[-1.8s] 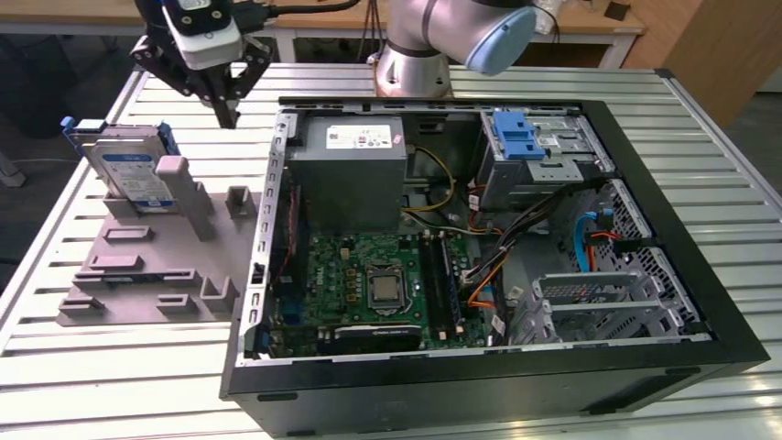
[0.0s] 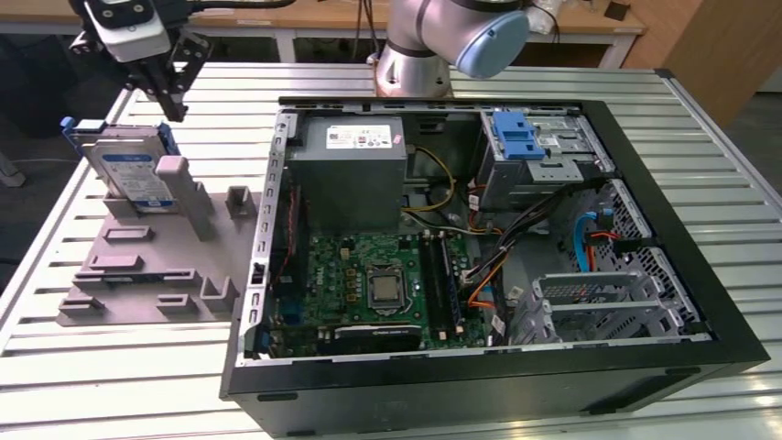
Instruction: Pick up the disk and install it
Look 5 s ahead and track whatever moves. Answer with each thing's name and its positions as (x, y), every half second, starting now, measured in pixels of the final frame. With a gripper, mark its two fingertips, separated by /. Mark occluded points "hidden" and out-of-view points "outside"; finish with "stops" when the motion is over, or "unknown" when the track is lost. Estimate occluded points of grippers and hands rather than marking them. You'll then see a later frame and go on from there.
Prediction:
gripper: (184, 119)/(184, 119) (170, 119)/(169, 119) (151, 120)/(151, 120) (134, 118)/(134, 118) (116, 115)/(116, 115) (100, 115)/(99, 115) stops

